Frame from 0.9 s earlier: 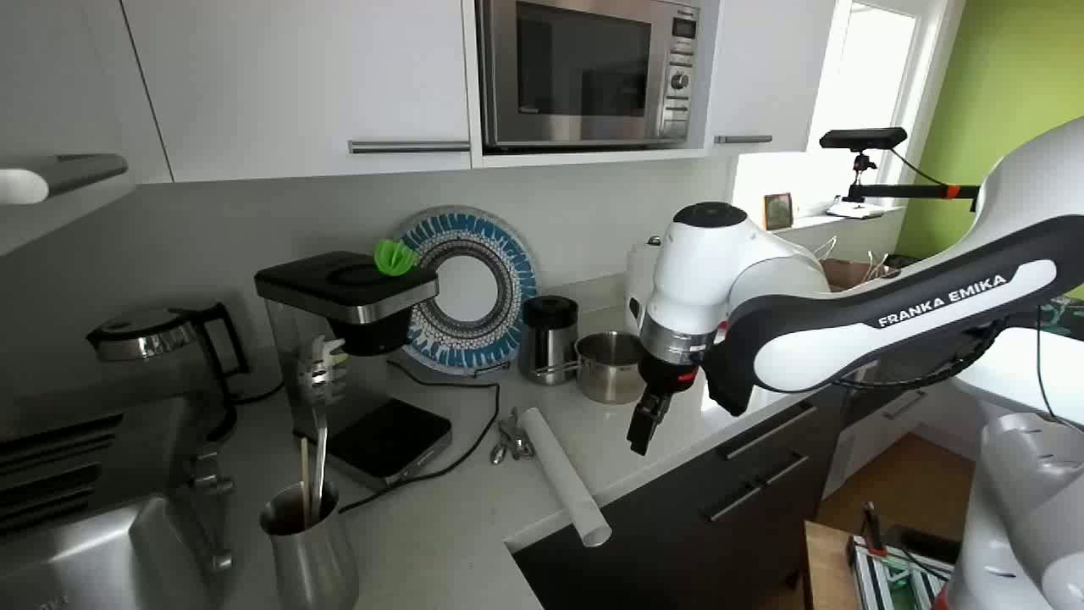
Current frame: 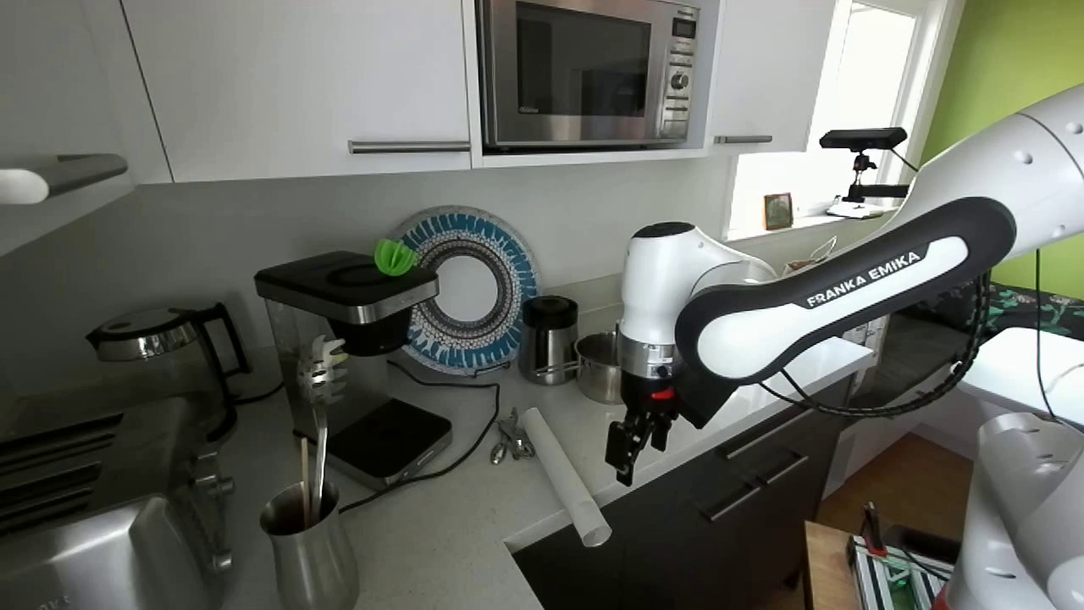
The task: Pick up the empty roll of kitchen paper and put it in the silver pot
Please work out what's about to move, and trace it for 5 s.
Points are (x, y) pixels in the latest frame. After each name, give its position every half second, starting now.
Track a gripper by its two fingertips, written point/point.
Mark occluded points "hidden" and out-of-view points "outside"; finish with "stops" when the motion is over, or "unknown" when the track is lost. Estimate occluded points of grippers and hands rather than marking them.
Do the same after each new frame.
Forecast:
empty white kitchen paper roll: (564, 476) (564, 476) (564, 478) (565, 480) (562, 449) (575, 375) (579, 325) (608, 255) (628, 249) (633, 291) (635, 317)
gripper: (657, 448)/(626, 480) (600, 447)/(556, 459) (586, 450)/(541, 455) (568, 460)/(547, 461) (553, 445)/(549, 445) (564, 337)/(562, 336) (573, 307)/(572, 307) (609, 241)/(608, 240) (635, 236)/(634, 236) (641, 282)/(640, 281) (637, 312)/(617, 304)

